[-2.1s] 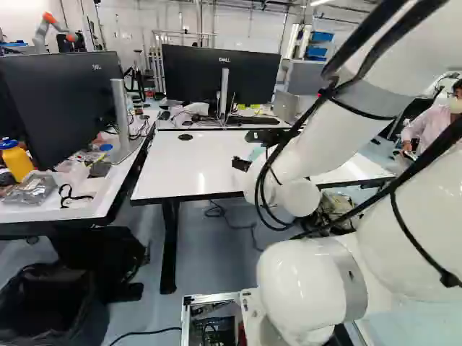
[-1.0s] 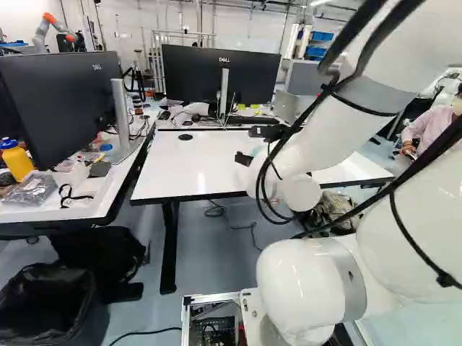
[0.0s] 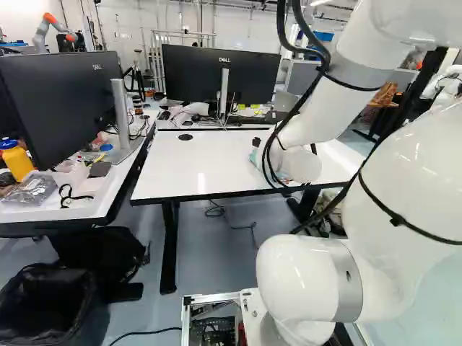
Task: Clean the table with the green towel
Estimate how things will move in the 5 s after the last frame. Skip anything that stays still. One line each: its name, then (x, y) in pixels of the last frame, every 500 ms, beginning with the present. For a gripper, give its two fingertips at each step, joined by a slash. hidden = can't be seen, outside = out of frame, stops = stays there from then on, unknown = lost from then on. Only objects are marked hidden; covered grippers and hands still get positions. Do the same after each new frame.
green towel: (278, 163) (278, 163) (278, 163) (278, 163) (278, 163) (278, 163) (277, 162) (277, 160) (277, 158) (279, 154) (283, 151)
robot's right gripper: (258, 140)/(288, 143) (260, 139)/(289, 142) (260, 143)/(289, 147) (260, 149)/(289, 153) (260, 155)/(288, 160) (260, 163)/(288, 168) (264, 164)/(283, 168) (271, 166)/(275, 167) (272, 160)/(276, 161) (276, 152)/(280, 152) (282, 147)/(286, 148)

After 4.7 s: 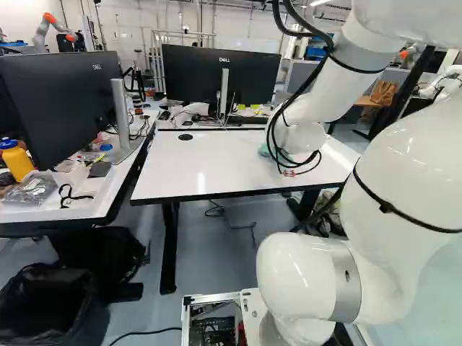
green towel: (280, 152) (285, 150) (291, 148) (293, 147) (293, 150) (292, 152) (291, 152) (291, 153) (291, 154) (294, 153) (297, 150)
robot's right gripper: (278, 149)/(282, 150) (285, 146)/(289, 147) (292, 143)/(295, 144) (295, 144)/(298, 145) (293, 147)/(297, 148) (292, 151)/(296, 152) (291, 156)/(295, 157) (291, 157)/(295, 158) (290, 158)/(294, 159) (298, 158)/(302, 159) (302, 154)/(305, 155)

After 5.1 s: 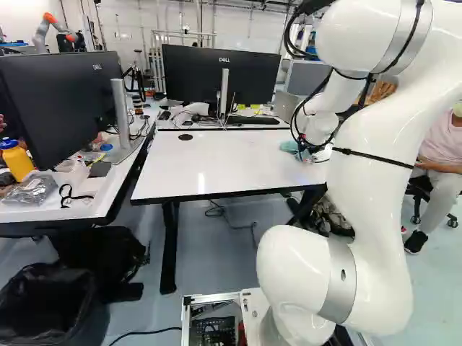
green towel: (297, 149) (297, 146) (292, 143) (289, 145) (286, 147) (288, 151) (292, 149) (294, 147) (294, 144) (290, 141) (287, 141)
robot's right gripper: (302, 153)/(305, 154) (301, 148)/(304, 149) (295, 145)/(298, 146) (288, 146)/(291, 147) (285, 150)/(289, 151) (289, 154)/(292, 155) (296, 154)/(300, 155) (299, 150)/(303, 151) (300, 146)/(303, 147) (295, 142)/(298, 143) (288, 143)/(291, 143)

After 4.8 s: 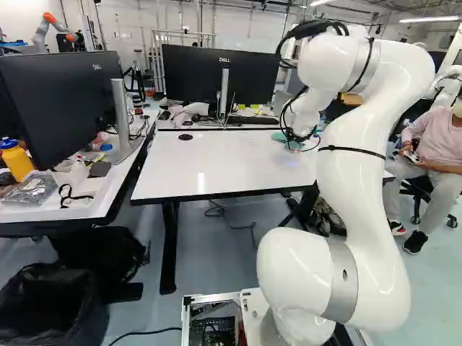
green towel: (287, 140) (286, 142) (285, 145) (284, 148) (282, 151) (276, 151) (269, 151) (267, 152) (270, 148) (277, 143) (285, 140)
robot's right gripper: (290, 142)/(293, 143) (286, 144)/(289, 145) (284, 148)/(287, 149) (284, 153)/(287, 154) (284, 153)/(287, 154) (277, 147)/(281, 148) (270, 150)/(274, 150) (268, 151)/(272, 152) (272, 146)/(275, 147) (280, 139)/(284, 140) (288, 138)/(292, 139)

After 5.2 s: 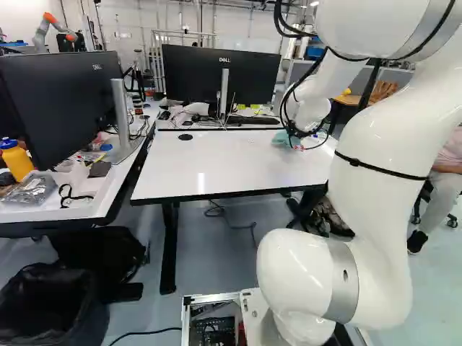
robot's right gripper: (291, 137)/(294, 138) (290, 140)/(293, 141) (288, 146)/(292, 147) (288, 147)/(291, 148) (287, 150)/(291, 151) (288, 151)/(291, 152) (294, 149)/(298, 150) (298, 146)/(301, 147) (292, 143)/(295, 144) (287, 146)/(290, 146) (283, 149)/(287, 150)

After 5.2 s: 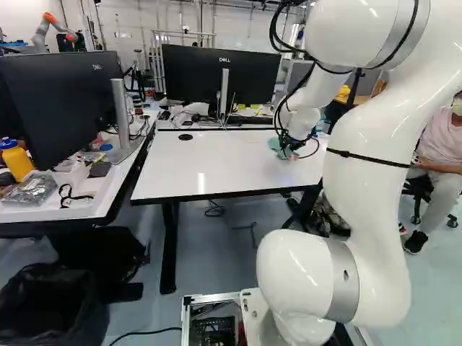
robot's right gripper: (283, 151)/(287, 152) (289, 154)/(293, 155) (295, 152)/(299, 153) (298, 148)/(301, 149) (297, 144)/(300, 145) (290, 142)/(293, 143) (286, 144)/(289, 145) (285, 149)/(288, 149) (285, 152)/(288, 153) (286, 147)/(290, 148) (281, 146)/(285, 147)

